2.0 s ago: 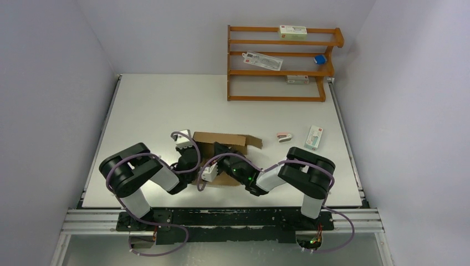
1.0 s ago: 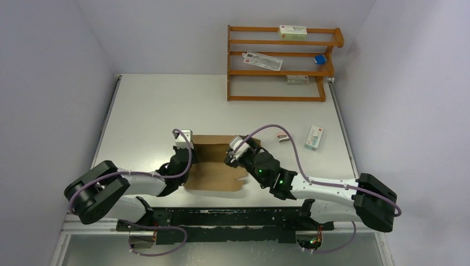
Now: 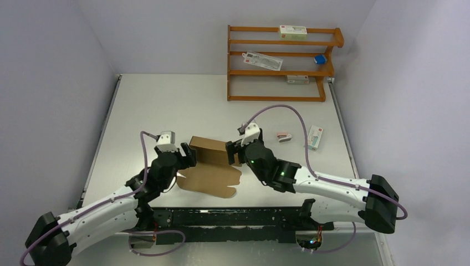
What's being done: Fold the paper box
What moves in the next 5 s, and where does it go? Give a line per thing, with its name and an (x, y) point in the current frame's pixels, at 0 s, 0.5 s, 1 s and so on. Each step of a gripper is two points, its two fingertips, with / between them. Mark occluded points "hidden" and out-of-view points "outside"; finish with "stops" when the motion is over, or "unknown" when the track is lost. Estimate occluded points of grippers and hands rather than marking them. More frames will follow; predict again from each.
robot's left gripper: (179, 151)/(195, 149) (177, 152)/(193, 151) (179, 157)/(194, 156) (182, 153)/(195, 152) (186, 149)/(196, 148) (190, 147)/(192, 147) (189, 147)/(194, 146) (186, 148)/(196, 146) (179, 148)/(194, 146) (175, 138)/(188, 136) (187, 138)/(191, 137)
robot's right gripper: (227, 146)/(246, 138) (225, 148)/(244, 143) (214, 139)/(231, 129) (204, 144)/(218, 134) (201, 148)/(214, 137) (201, 150)/(213, 139) (201, 149)/(214, 139) (208, 137)/(225, 128) (225, 145)/(243, 142) (228, 148)/(242, 148) (226, 148)/(239, 148)

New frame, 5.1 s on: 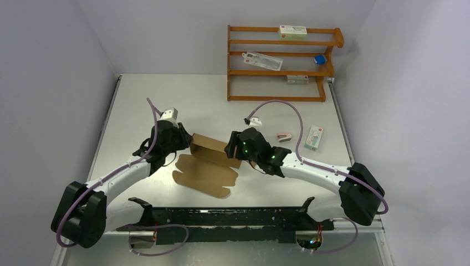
robot's left gripper: (188, 138)/(192, 137) (191, 144)/(194, 144) (189, 151)/(191, 150) (186, 153)/(188, 152) (186, 153)/(188, 152) (186, 153)/(189, 152) (186, 153)/(189, 152) (186, 152)/(189, 152) (186, 152)/(188, 152) (182, 152)/(185, 151) (175, 139)/(183, 138)
robot's right gripper: (226, 148)/(239, 149) (225, 150)/(236, 150) (226, 147)/(232, 148) (225, 146)/(234, 146) (237, 152)/(247, 152) (239, 160)/(249, 160) (232, 159)/(241, 159) (228, 157)/(234, 156) (223, 161)/(230, 159) (226, 162)/(236, 157) (239, 142)/(253, 133)

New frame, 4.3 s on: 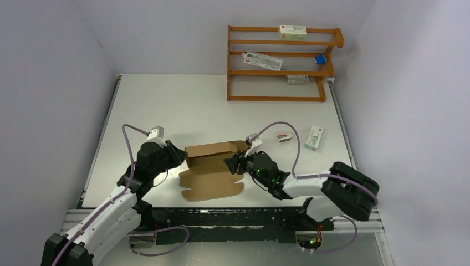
brown cardboard box: (212, 170) (213, 170) (213, 170) (213, 170) (212, 170) (207, 164) (204, 162) (204, 162) stops
robot's left gripper: (184, 153)/(187, 153) (175, 142)/(182, 140) (184, 145)/(192, 145) (200, 156)/(208, 158) (211, 163)/(219, 167) (217, 171)/(226, 176) (217, 163)/(231, 171) (220, 162)/(234, 170) (221, 160)/(234, 166) (224, 160)/(231, 162) (220, 155)/(226, 157)
robot's right gripper: (224, 159)/(233, 155) (233, 152)/(246, 143) (239, 142)/(249, 130) (236, 149)/(242, 139) (235, 146)/(237, 141) (236, 148)/(236, 148) (236, 149)/(236, 149) (235, 150)/(235, 150) stops

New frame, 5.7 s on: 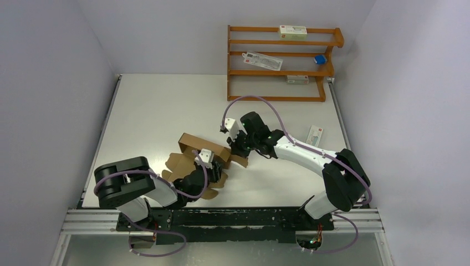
brown cardboard box: (200, 165) (200, 165) (203, 166) (205, 167) (207, 170) (206, 172) (202, 166) (198, 147) (196, 148) (198, 149) (200, 153)
robot's left gripper: (216, 160)/(224, 163) (213, 165)/(219, 167) (220, 166)/(226, 168) (223, 167)/(231, 169) (226, 167)/(231, 168) (224, 169)/(228, 171) (220, 169)/(225, 171) (212, 166)/(219, 168) (188, 158)/(196, 158) (192, 162)/(197, 162) (207, 169)/(210, 169)

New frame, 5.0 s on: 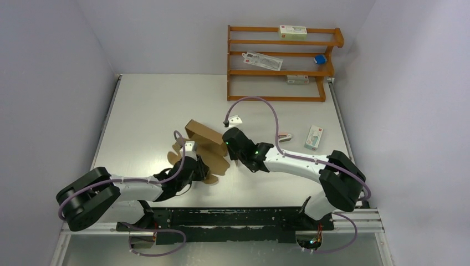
brown cardboard box: (200, 152) (207, 163) (209, 166) stops
robot's left gripper: (205, 168)/(209, 168) (218, 176)/(222, 177) (223, 176)/(226, 176) (223, 176)/(226, 177) (223, 176)/(226, 177) (223, 177)/(225, 177) (221, 177)/(224, 178) (220, 177)/(223, 178) (220, 177)/(223, 178) (222, 176)/(225, 177) (226, 177)/(228, 177)
robot's right gripper: (232, 148)/(232, 148) (229, 148)/(230, 148) (227, 154)/(232, 152) (222, 155)/(228, 151) (217, 161)/(223, 153) (219, 167)/(224, 155) (222, 165)/(226, 154) (238, 141)/(246, 133) (236, 134)/(243, 127) (230, 155)/(234, 146) (221, 157)/(225, 147)

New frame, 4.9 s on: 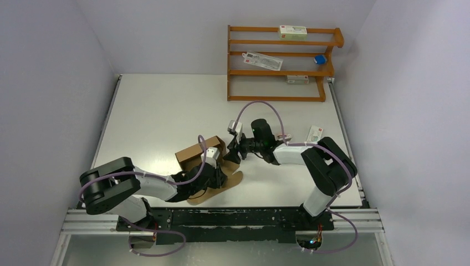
brown cardboard box: (208, 168) (210, 172) (213, 175) (219, 178) (219, 178) (219, 178) (222, 179) (226, 180) stops
robot's left gripper: (225, 176)/(227, 177) (229, 178)/(231, 179) (230, 180)/(232, 181) (226, 173)/(232, 176) (199, 149)/(208, 149) (203, 150)/(216, 151) (212, 151)/(223, 153) (212, 152)/(222, 153) (213, 152)/(222, 152) (210, 154)/(221, 155) (201, 142)/(215, 143)
robot's right gripper: (223, 158)/(227, 148) (217, 155)/(221, 145) (216, 154)/(217, 151) (218, 153)/(219, 151) (219, 154)/(220, 152) (219, 154)/(221, 152) (219, 154)/(221, 151) (219, 153)/(220, 151) (220, 152)/(221, 151) (219, 153)/(223, 151) (222, 152)/(234, 144)

